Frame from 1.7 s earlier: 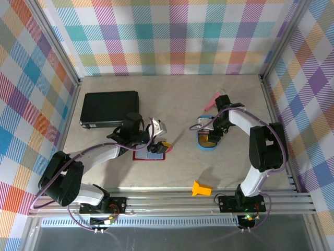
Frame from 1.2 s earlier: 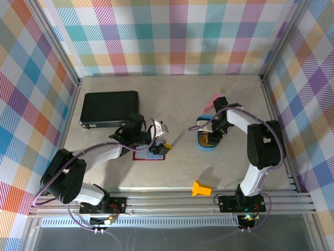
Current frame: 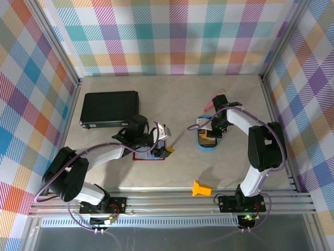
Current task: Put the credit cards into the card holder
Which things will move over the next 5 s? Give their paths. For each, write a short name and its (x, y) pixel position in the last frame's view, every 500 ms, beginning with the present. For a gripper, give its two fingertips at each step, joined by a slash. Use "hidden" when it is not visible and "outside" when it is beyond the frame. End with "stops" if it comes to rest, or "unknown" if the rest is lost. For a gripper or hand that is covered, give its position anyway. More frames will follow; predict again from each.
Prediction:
robot's left gripper: (171, 136)/(174, 151) (173, 138)/(175, 152) (173, 141)/(175, 155) (173, 141)/(175, 156) (174, 142)/(175, 157) (174, 143)/(175, 158) (174, 144)/(175, 159) (174, 144)/(175, 159) (174, 145)/(175, 160) stops
robot's right gripper: (208, 135)/(208, 135) (209, 133)/(209, 133) (210, 134)/(210, 134) (209, 133)/(209, 133) (209, 135)/(208, 126) (208, 142)/(207, 131) (207, 142)/(206, 130) (207, 133)/(207, 128) (207, 130)/(207, 129) (211, 129)/(211, 129) (211, 131)/(211, 131)

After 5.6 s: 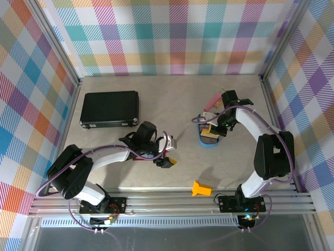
gold credit card: (210, 133) (210, 134) (210, 135) (209, 136) (209, 136) (208, 133) (208, 128) (208, 126) (209, 125) (210, 123) (209, 121)
robot's right gripper: (211, 132)/(211, 132) (211, 133)/(211, 132) (210, 138)/(210, 137) (210, 138)/(209, 128) (209, 141)/(208, 128) (209, 136)/(209, 124) (209, 127)/(209, 121) (210, 124)/(210, 122) (210, 124)/(210, 123) stops

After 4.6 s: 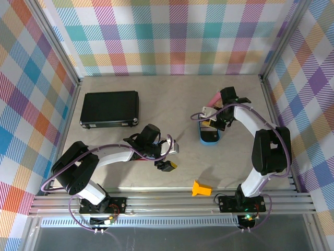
gold credit card: (210, 123) (209, 121) (213, 100) (204, 104) (198, 110) (195, 114) (191, 116) (179, 120) (175, 122) (178, 119) (181, 118)
robot's left gripper: (176, 152)/(176, 167) (177, 150)/(178, 164) (176, 124)/(184, 135) (175, 116)/(179, 113) (185, 116)/(186, 111) (188, 117)/(189, 113) (187, 119)/(187, 119) (173, 121)/(173, 121) (170, 123)/(170, 123) (173, 120)/(173, 120) (178, 120)/(179, 120)
robot's right gripper: (212, 125)/(212, 125) (212, 121)/(212, 121) (217, 100)/(217, 100) (207, 102)/(207, 102) (200, 108)/(200, 108) (199, 113)/(199, 113) (199, 109)/(201, 115) (200, 118)/(201, 125) (194, 118)/(195, 124) (191, 120)/(192, 125) (188, 121)/(189, 124)

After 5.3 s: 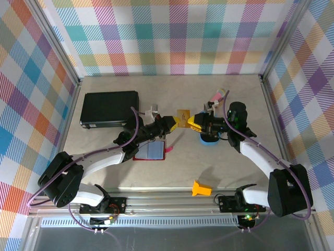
gold credit card: (183, 118) (182, 121) (174, 134) (164, 147) (158, 145) (154, 146) (152, 148) (151, 149) stops
robot's left gripper: (179, 120)/(179, 120) (175, 125)/(177, 119) (133, 127)/(140, 122) (140, 144)/(144, 142) (139, 145)/(142, 144) (137, 150)/(141, 148) stops
robot's right gripper: (188, 121)/(189, 122) (189, 120)/(189, 120) (173, 137)/(173, 137) (169, 148)/(169, 148) (160, 145)/(160, 145) (157, 147)/(157, 147) (156, 149)/(156, 149) (155, 150)/(155, 150) stops

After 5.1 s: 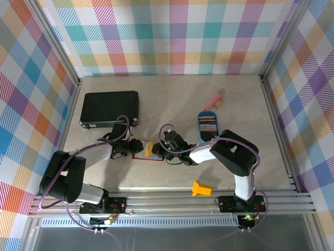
gold credit card: (149, 149) (147, 149) (147, 149) (146, 150) (146, 150) (146, 150) (153, 149) (167, 149) stops
red card holder: (148, 150) (148, 150) (148, 150) (148, 150) (148, 150) (148, 150) (155, 150) (170, 149) stops
robot's left gripper: (137, 149)/(141, 148) (137, 149)/(141, 148) (137, 149)/(141, 147) (136, 149)/(141, 148) (137, 148)/(143, 146) (136, 148)/(142, 146) (137, 146)/(143, 143) (145, 145)/(150, 142) (150, 146)/(153, 144) (154, 149)/(154, 149) (155, 149)/(155, 149)
robot's right gripper: (152, 150)/(152, 150) (151, 150)/(151, 150) (148, 150)/(150, 151) (159, 141)/(167, 142) (172, 150)/(179, 151) (169, 148)/(173, 148) (176, 148)/(176, 148) (189, 145)/(195, 145) (174, 141)/(182, 141) (167, 147)/(176, 148) (167, 148)/(176, 148)

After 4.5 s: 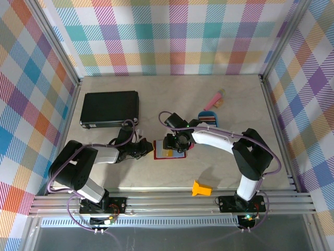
robot's right gripper: (167, 147)/(176, 148) (167, 148)/(176, 148) (167, 150)/(175, 151) (165, 150)/(173, 150) (162, 148)/(169, 149) (163, 147)/(171, 147) (163, 147)/(172, 147) (163, 147)/(170, 147) (161, 147)/(167, 147) (163, 145)/(171, 146) (174, 141)/(184, 141)

